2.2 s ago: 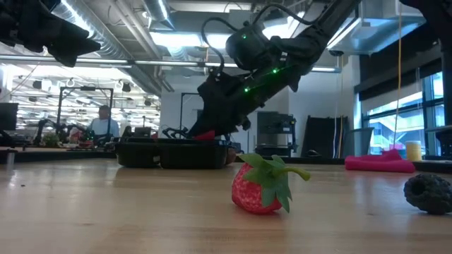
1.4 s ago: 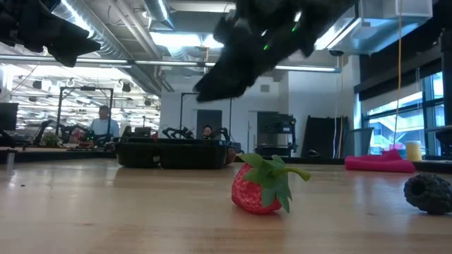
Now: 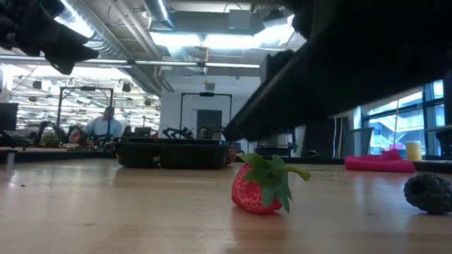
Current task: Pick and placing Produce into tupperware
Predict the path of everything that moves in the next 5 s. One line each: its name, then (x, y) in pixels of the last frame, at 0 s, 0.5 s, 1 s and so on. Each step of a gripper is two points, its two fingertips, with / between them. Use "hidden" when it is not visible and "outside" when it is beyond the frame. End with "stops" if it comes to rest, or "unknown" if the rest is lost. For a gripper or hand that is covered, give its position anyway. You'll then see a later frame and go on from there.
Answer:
red strawberry with green stem: (265, 183) (253, 172) (242, 161) (230, 150) (201, 100) (208, 113) (212, 133) (210, 140) hidden hidden hidden
robot's right gripper: (248, 119)/(229, 132) (253, 197)/(235, 182) (251, 199)/(242, 191) (229, 159)/(226, 158) (176, 89)/(183, 93) (203, 117)/(209, 120) (202, 137)/(209, 138) (198, 134)/(209, 137) (247, 94)/(248, 112) (375, 55)/(337, 89) (435, 130)/(372, 136)

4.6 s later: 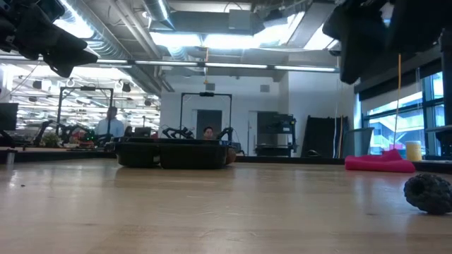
blackberry: (429, 193) (429, 193) (429, 193) (429, 193) (429, 193) (429, 193) (406, 190) (241, 119) (144, 104) (134, 130) hidden
robot's right gripper: (389, 49)/(346, 82) (451, 159)/(387, 156) outside/(406, 179) outside/(411, 197) outside/(406, 198) (444, 210)/(410, 199) (420, 205)/(401, 199) (216, 132)/(217, 130) (137, 94)/(142, 96) (127, 129)/(133, 129) (126, 131)/(139, 131)

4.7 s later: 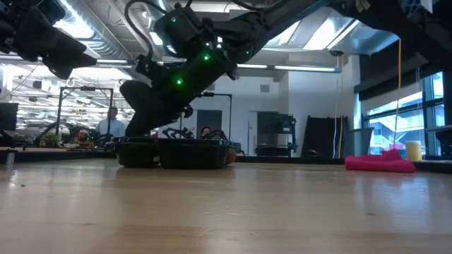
dark berry: hidden hidden hidden hidden hidden hidden hidden hidden (445, 176) (336, 145) (230, 115)
robot's right gripper: (127, 129)/(135, 129) (135, 114)/(149, 115) (277, 51)/(280, 62) outside/(434, 107) outside outside outside outside outside (355, 168)/(354, 167) (193, 59)/(194, 62)

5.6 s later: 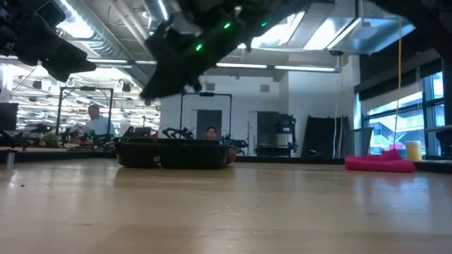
dark berry: (148, 94) (131, 136) hidden hidden hidden hidden hidden hidden hidden hidden hidden
black divided food container: (172, 153) (172, 153) (172, 153) (172, 153) (172, 153) (172, 153) (172, 153) (172, 153) (171, 153) (165, 153) (156, 152)
robot's right gripper: (142, 95)/(145, 97) (129, 136)/(134, 136) (130, 134)/(141, 134) (192, 80)/(198, 82) (238, 65)/(243, 68) (235, 107)/(237, 111) (239, 139)/(241, 143) (237, 146)/(237, 146) (236, 152)/(235, 149) (224, 159)/(224, 154) (216, 157)/(216, 155)

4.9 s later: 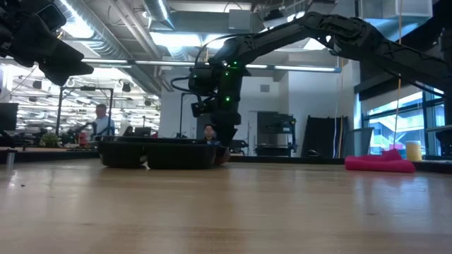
round brown fruit: (220, 155) (219, 155) (218, 155) (218, 155) (219, 152) (198, 135) (164, 111) (152, 103) (158, 119) hidden hidden
robot's left gripper: (92, 72)/(82, 60) (92, 72)/(83, 60) (92, 72)/(82, 60) (92, 72)/(82, 60) (92, 72)/(82, 60) (92, 72)/(83, 60) (92, 72)/(83, 60) (90, 71)/(80, 59) (89, 71)/(79, 59) (89, 71)/(79, 59) (88, 59)/(75, 43)
robot's right gripper: (217, 157)/(218, 155) (209, 158)/(213, 156) (217, 166)/(220, 161) (219, 165)/(220, 161) (220, 162)/(222, 158) (218, 140)/(220, 137) (175, 121)/(175, 117) (158, 115)/(162, 112) (163, 135)/(165, 130) (172, 143)/(176, 139) (200, 91)/(205, 93)

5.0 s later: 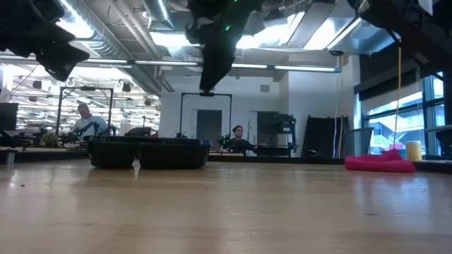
robot's left gripper: (88, 59)/(75, 43) (79, 42)/(60, 22) (81, 30)/(61, 8) (81, 29)/(61, 7) (72, 15)/outside outside outside outside outside outside outside
robot's right gripper: (200, 91)/(205, 93) (212, 56)/(216, 64) (231, 54)/(237, 61) (280, 68)/(284, 78) (316, 83)/(313, 95) (326, 81)/(322, 93) (327, 86)/(322, 93) stops

